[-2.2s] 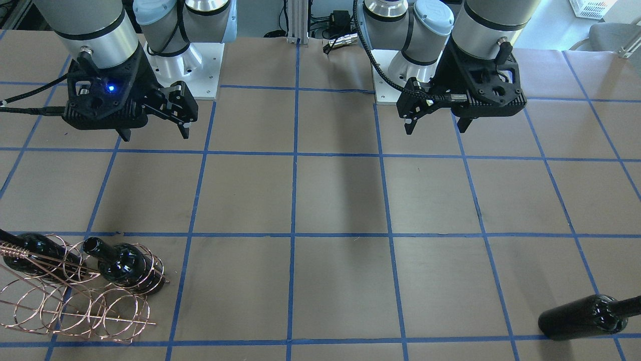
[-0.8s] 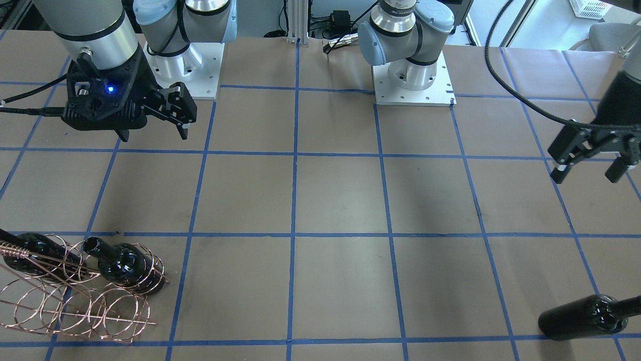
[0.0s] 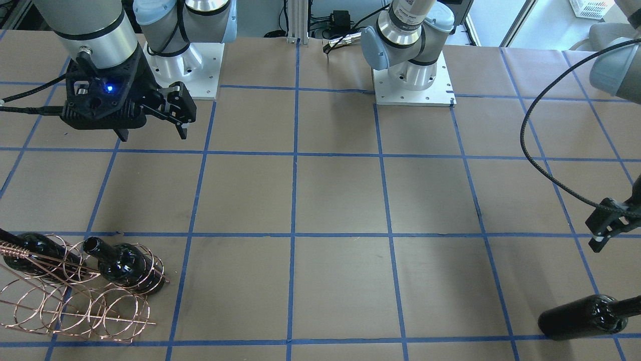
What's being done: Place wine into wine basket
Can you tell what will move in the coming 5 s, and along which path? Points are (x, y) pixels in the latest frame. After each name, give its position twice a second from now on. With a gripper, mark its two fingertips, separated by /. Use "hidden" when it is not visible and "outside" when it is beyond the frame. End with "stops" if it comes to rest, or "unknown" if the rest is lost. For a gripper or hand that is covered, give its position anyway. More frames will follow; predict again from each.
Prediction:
dark wine bottle: (588, 316) (588, 316) (588, 316) (588, 316) (588, 316) (588, 316) (588, 316) (589, 316) (586, 314) (571, 302) (537, 286)
robot's left gripper: outside/(594, 249) outside/(600, 276) outside/(607, 297) outside/(601, 304) outside/(607, 305) outside/(617, 305) outside/(620, 307) outside/(621, 309) outside/(625, 309) outside/(630, 302) (588, 280)/(571, 280)

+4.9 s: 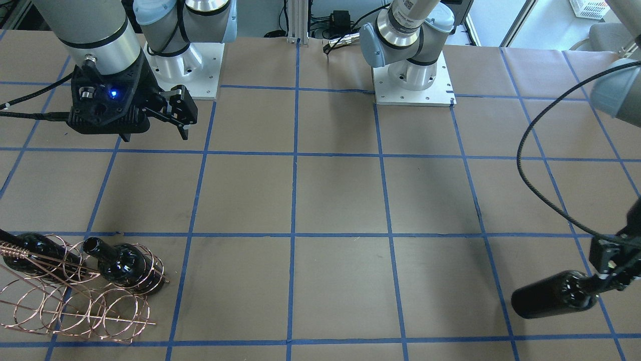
dark wine bottle: (559, 294) (467, 261) (415, 236) (368, 211) (363, 209) (360, 207) stops
robot's left gripper: (614, 287)/(596, 287) (502, 251)/(485, 252) (420, 208)/(403, 211) (384, 186)/(369, 191) (367, 181)/(353, 188) (367, 180)/(353, 187) (375, 182)/(361, 189) stops
robot's right gripper: (185, 136)/(132, 138) (188, 137)/(135, 139) (188, 137)/(136, 139) (187, 138)/(135, 140) (185, 142)/(132, 144) (183, 151)/(129, 152) (181, 154)/(127, 155) (179, 158)/(123, 160) (179, 159)/(123, 161) stops

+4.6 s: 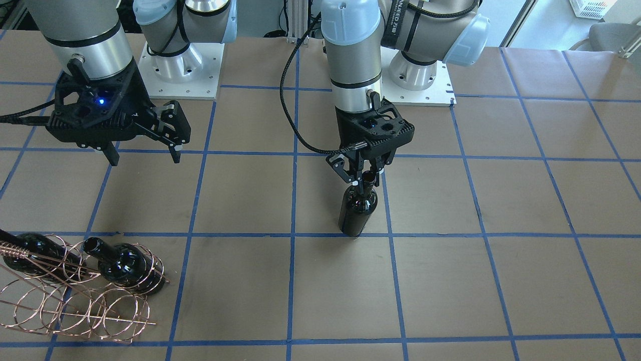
robot's left gripper: (374, 184)/(360, 190) (373, 187)/(359, 194) (372, 189)/(358, 195) (370, 188)/(356, 195) (370, 187)/(353, 195) (374, 179)/(343, 191) (424, 149)/(381, 157) (499, 129)/(448, 125) (525, 124)/(472, 114) (565, 119)/(512, 111) (578, 118)/(526, 111)
robot's right gripper: (177, 160)/(120, 162) (180, 164)/(124, 167) (182, 165)/(127, 168) (184, 165)/(129, 169) (184, 165)/(129, 168) (182, 165)/(127, 168) (182, 162)/(128, 160) (227, 160)/(172, 161) (308, 158)/(255, 159) (349, 147)/(300, 146) (379, 156)/(333, 156)

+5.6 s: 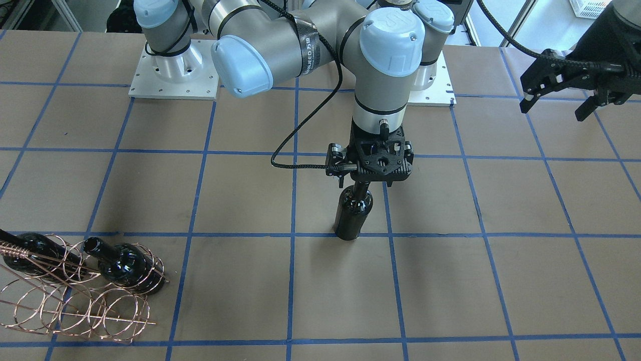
dark wine bottle: (354, 209) (354, 209) (354, 209) (354, 209) (351, 210) (347, 211) (312, 204) (234, 185) (147, 160) (82, 153) (62, 183)
robot's left gripper: (574, 117)/(523, 110) (573, 117)/(522, 110) (569, 118)/(519, 110) (566, 118)/(516, 110) (566, 118)/(516, 110) (565, 118)/(516, 110) (553, 116)/(503, 109) (490, 111)/(440, 109) (425, 118)/(374, 118) (403, 125)/(353, 123) (441, 122)/(389, 120)
robot's right gripper: (386, 182)/(342, 183) (384, 187)/(343, 188) (377, 191)/(343, 192) (372, 191)/(346, 192) (367, 192)/(350, 192) (365, 192)/(350, 193) (341, 193)/(326, 194) (248, 162)/(228, 165) (135, 130)/(112, 132) (48, 114)/(22, 116) (15, 145)/outside

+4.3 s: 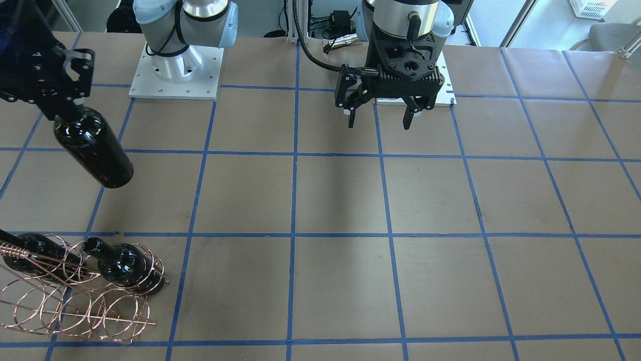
dark wine bottle: (89, 142) (69, 172) (49, 202) (45, 223) (56, 233) (63, 239) (68, 244) (74, 248) (78, 251) (82, 253) (86, 254)
robot's left gripper: (404, 126)/(354, 124) (417, 125)/(365, 122) (472, 116)/(419, 114) (469, 117)/(418, 114) (465, 118)/(414, 114) stops
robot's right gripper: (80, 115)/(55, 117) (17, 130)/outside (18, 173)/outside (21, 207)/outside (34, 216)/(11, 220) (38, 219)/(15, 223) (44, 227)/(21, 233) (51, 233)/(29, 239) (56, 240)/(34, 246) (62, 246)/(41, 251) (64, 246)/(44, 252)

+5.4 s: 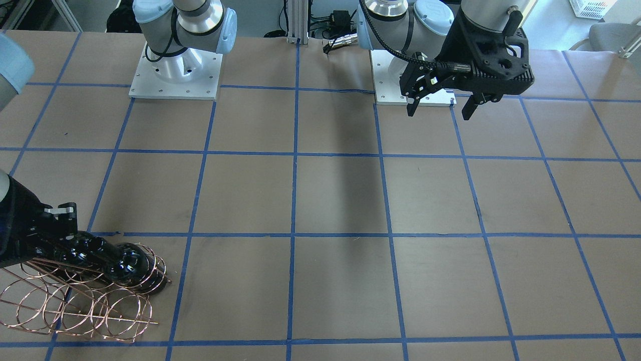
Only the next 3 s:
robot's right gripper: (72, 243)/(52, 248) (73, 241)/(54, 246) (75, 223)/(23, 235) (76, 168)/(13, 173) (144, 147)/(88, 141) (187, 145)/(133, 145) (191, 149)/(138, 150)

